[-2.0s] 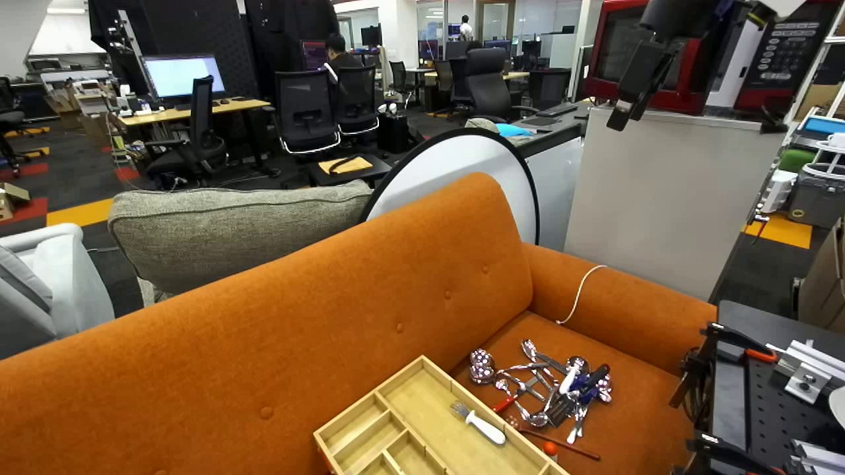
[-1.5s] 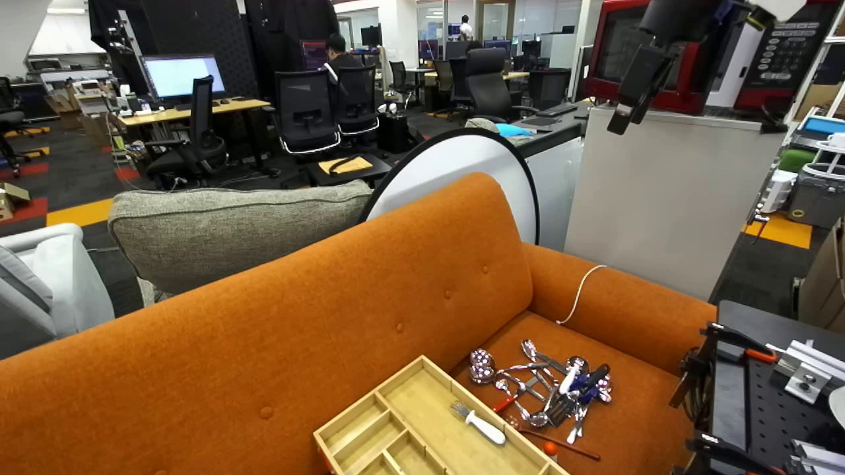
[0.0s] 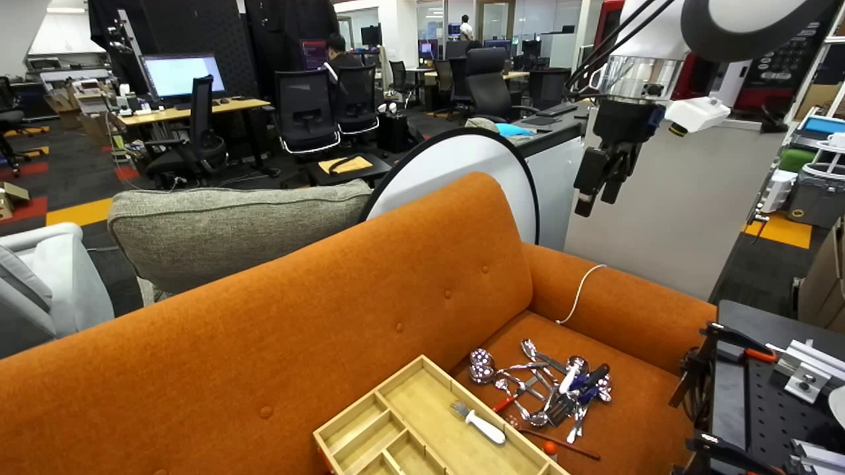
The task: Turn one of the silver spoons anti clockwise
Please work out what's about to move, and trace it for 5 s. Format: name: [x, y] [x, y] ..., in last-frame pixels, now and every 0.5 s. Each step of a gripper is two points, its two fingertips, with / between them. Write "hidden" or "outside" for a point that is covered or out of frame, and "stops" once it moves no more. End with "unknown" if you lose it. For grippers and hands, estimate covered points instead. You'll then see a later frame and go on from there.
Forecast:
gripper: [604, 200]/[582, 213] [603, 211]/[579, 223] [588, 273]/[562, 287] [577, 289]/[549, 303] [579, 293]/[550, 307] [563, 319]/[529, 326] [552, 332]/[517, 337] [552, 332]/[516, 336] [550, 342]/[513, 342] [538, 358]/[504, 349] [535, 357]/[502, 347]

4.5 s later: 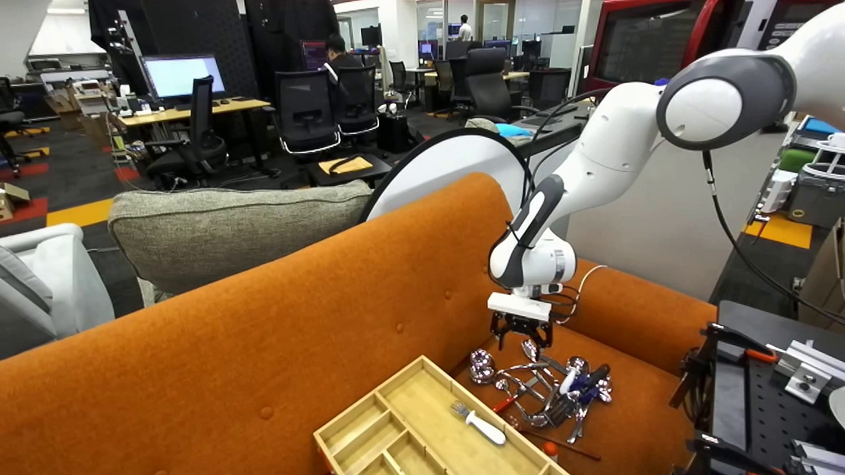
gripper: [537, 357]/[503, 349] [535, 357]/[502, 347] [538, 366]/[510, 352] [526, 372]/[507, 354] [524, 370]/[508, 351] [526, 370]/[510, 350] [529, 376]/[514, 355] [529, 374]/[515, 353] [526, 374]/[512, 353] [526, 371]/[518, 359] [526, 371]/[524, 369]

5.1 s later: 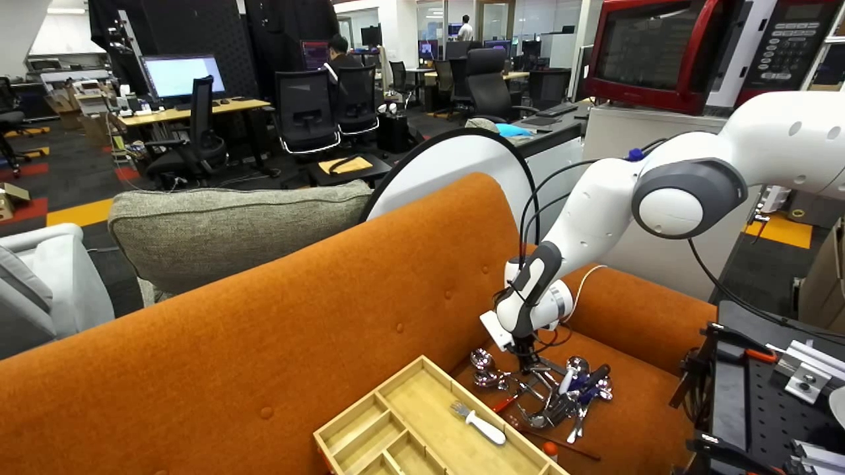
large silver spoon: [510, 372] [507, 368] [503, 360] [502, 360] [503, 362] [505, 365] [509, 369] [515, 373] [520, 390] [513, 395] [510, 398]
gripper: [526, 372]/[524, 369] [524, 365]/[522, 362] [510, 363]/[508, 361] [510, 361]/[507, 358] [510, 362]/[507, 360] [513, 355]/[510, 352] [517, 360]/[513, 358] [518, 363]/[514, 362] [520, 375]/[516, 375] [511, 381]/[507, 382] [512, 383]/[498, 385]

